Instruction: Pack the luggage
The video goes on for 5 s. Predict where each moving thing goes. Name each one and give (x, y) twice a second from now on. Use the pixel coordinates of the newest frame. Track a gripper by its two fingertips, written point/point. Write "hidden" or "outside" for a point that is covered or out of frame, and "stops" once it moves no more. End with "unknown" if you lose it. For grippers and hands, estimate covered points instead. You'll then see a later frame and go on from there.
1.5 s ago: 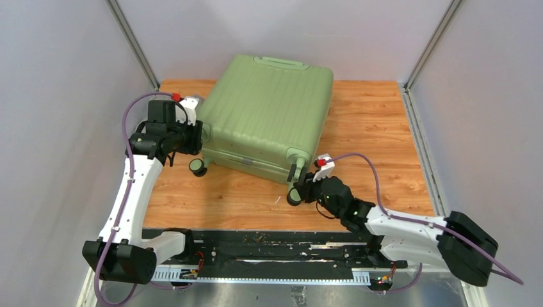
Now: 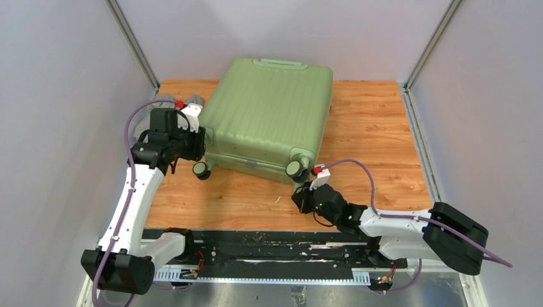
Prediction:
robot's left gripper: (194, 147)/(205, 151) (196, 149)/(206, 152) (200, 152)/(211, 155) (200, 153)/(211, 157) (200, 152)/(210, 155) (200, 152)/(210, 155) (200, 152)/(211, 155) (201, 152)/(212, 155) (200, 150)/(211, 153) (198, 145)/(209, 149) (205, 150)/(216, 154)
robot's right gripper: (293, 195)/(293, 195) (298, 194)/(298, 194) (308, 181)/(308, 181) (315, 184)/(322, 183) (315, 185)/(326, 182) (309, 178)/(314, 176) (313, 177)/(313, 177) (309, 179)/(309, 179) (302, 180)/(302, 180) (294, 179)/(294, 179) (309, 187)/(315, 186)

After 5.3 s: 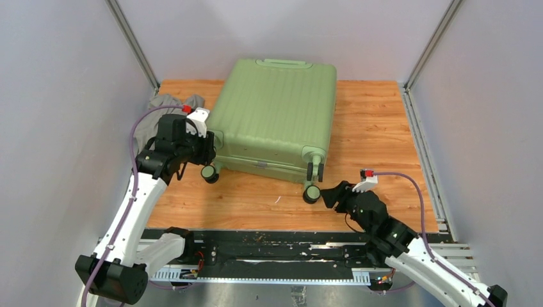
robot's left gripper: (205, 150)/(216, 154) (205, 150)/(216, 154) (207, 154)/(218, 158) (208, 155)/(223, 163) (211, 144)/(220, 172) (207, 130)/(216, 158) (198, 138)/(206, 165) (209, 138)/(214, 163) (214, 137)/(221, 163) (208, 152)/(225, 173) (210, 159)/(231, 170)
robot's right gripper: (322, 189)/(333, 191) (341, 151)/(350, 155) (322, 125)/(327, 126) (321, 114)/(329, 116) (331, 141)/(343, 145) (331, 167)/(342, 170) (326, 175)/(336, 178) (325, 165)/(332, 165) (321, 159)/(327, 158) (318, 160)/(321, 160) (323, 160)/(323, 160)

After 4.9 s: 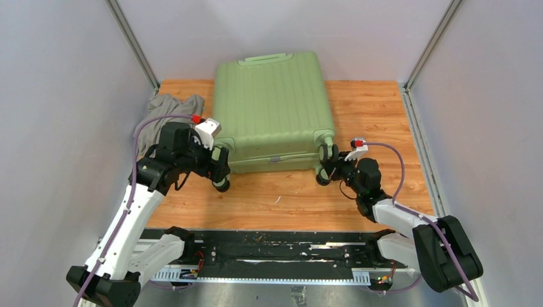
robot's left gripper: (209, 158)/(230, 170) (214, 162)/(228, 169) (217, 162)/(230, 169) (218, 154)/(232, 161) (230, 160)/(242, 168) (236, 163)/(247, 171) (247, 163)/(257, 171) (226, 112)/(246, 127) (198, 116)/(221, 125) (193, 120)/(216, 130) (199, 136)/(218, 151)
robot's right gripper: (323, 160)/(323, 160) (323, 159)/(323, 159) (324, 160)/(324, 160) (318, 158)/(318, 158) (297, 162)/(297, 162) (269, 171)/(269, 171) (262, 176)/(267, 172) (270, 172)/(284, 168) (241, 189)/(254, 182) (237, 181)/(247, 176) (272, 195)/(282, 189)

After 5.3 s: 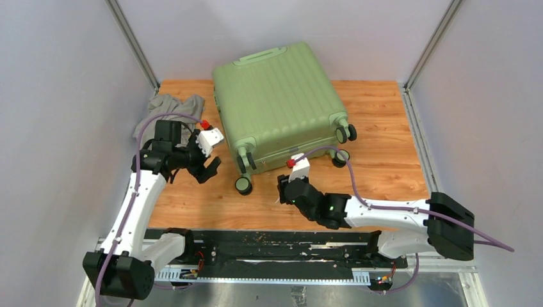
green hard-shell suitcase: (279, 109) (280, 109) (285, 108) (291, 106) stops
robot's left gripper: (205, 154)/(218, 172) (225, 184)/(227, 200) (249, 193)/(246, 203) (276, 195)/(268, 210) (264, 153)/(250, 179) (285, 156)/(264, 175) (296, 157)/(276, 171) (290, 158)/(279, 165) (289, 157)/(279, 164) (286, 155)/(275, 162) (287, 153)/(276, 160)
robot's right gripper: (278, 185)/(290, 181) (309, 159)/(321, 160) (317, 157)/(328, 158) (333, 157)/(343, 159) (317, 166)/(327, 166) (312, 170)/(323, 168) (308, 174)/(317, 171) (302, 170)/(309, 167) (296, 168)/(304, 164) (290, 162)/(297, 158) (285, 165)/(290, 162)

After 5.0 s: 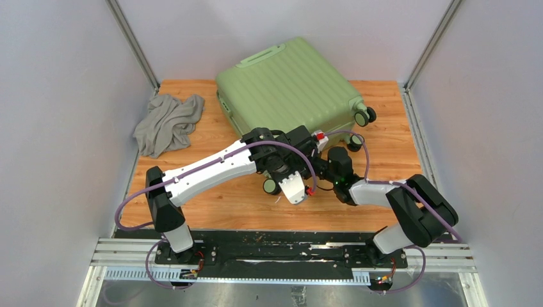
green hard-shell suitcase: (289, 105) (289, 105) (289, 105) (290, 105) (290, 106) (293, 108) (297, 110) stops
robot's left gripper: (287, 153)/(276, 160) (287, 153)/(276, 160) (287, 153)/(276, 160) (287, 153)/(276, 160) (288, 151)/(278, 159) (293, 154)/(283, 163) (313, 157)/(304, 169) (278, 93)/(285, 123) (214, 74)/(234, 86) (212, 107)/(227, 113) (211, 106)/(224, 108)
robot's right gripper: (285, 165)/(290, 163) (290, 161)/(292, 160) (291, 162)/(291, 162) (284, 166)/(284, 166) (280, 165)/(280, 165) (281, 174)/(281, 174) (319, 179)/(330, 180) (338, 163)/(351, 168) (349, 158)/(360, 165) (349, 142)/(359, 148) (348, 143)/(356, 149)

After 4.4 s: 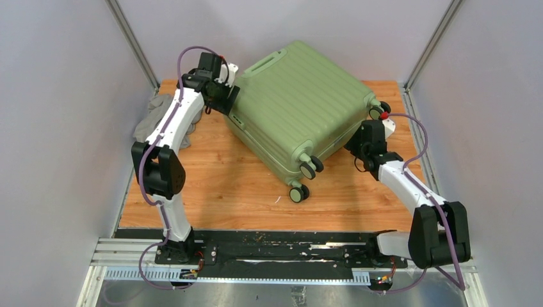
green hard-shell suitcase: (299, 112) (299, 112) (299, 112) (294, 115) (288, 119) (283, 124) stops
robot's left gripper: (212, 104)/(228, 111) (210, 106)/(224, 109) (217, 108)/(228, 107) (221, 117)/(224, 117) (212, 135)/(215, 136) (201, 143)/(212, 144) (196, 117)/(214, 119) (211, 93)/(225, 92) (225, 93)/(232, 93) (227, 92)/(232, 93) (229, 67)/(230, 67)
robot's right gripper: (349, 143)/(359, 149) (348, 143)/(356, 148) (347, 147)/(355, 152) (343, 138)/(349, 143) (336, 142)/(343, 146) (333, 165)/(341, 168) (329, 164)/(337, 166) (332, 169)/(339, 170) (332, 174)/(339, 176) (328, 178)/(334, 178) (327, 175)/(335, 174)

